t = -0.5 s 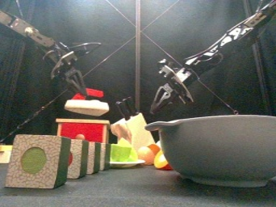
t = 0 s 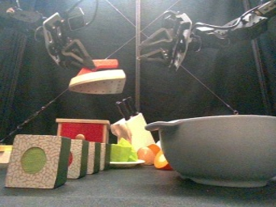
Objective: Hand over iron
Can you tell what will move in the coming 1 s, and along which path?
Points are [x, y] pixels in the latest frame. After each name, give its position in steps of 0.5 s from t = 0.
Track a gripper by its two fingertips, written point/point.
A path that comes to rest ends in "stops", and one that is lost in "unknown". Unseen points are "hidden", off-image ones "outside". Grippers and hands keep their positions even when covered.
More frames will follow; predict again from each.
wooden toy iron with red handle: [99, 79] [113, 73] [115, 74]
left gripper: [95, 69]/[91, 69] [108, 63]/[103, 64] [110, 64]/[105, 65]
right gripper: [139, 45]/[138, 58] [125, 47]/[129, 60] [116, 57]/[118, 61]

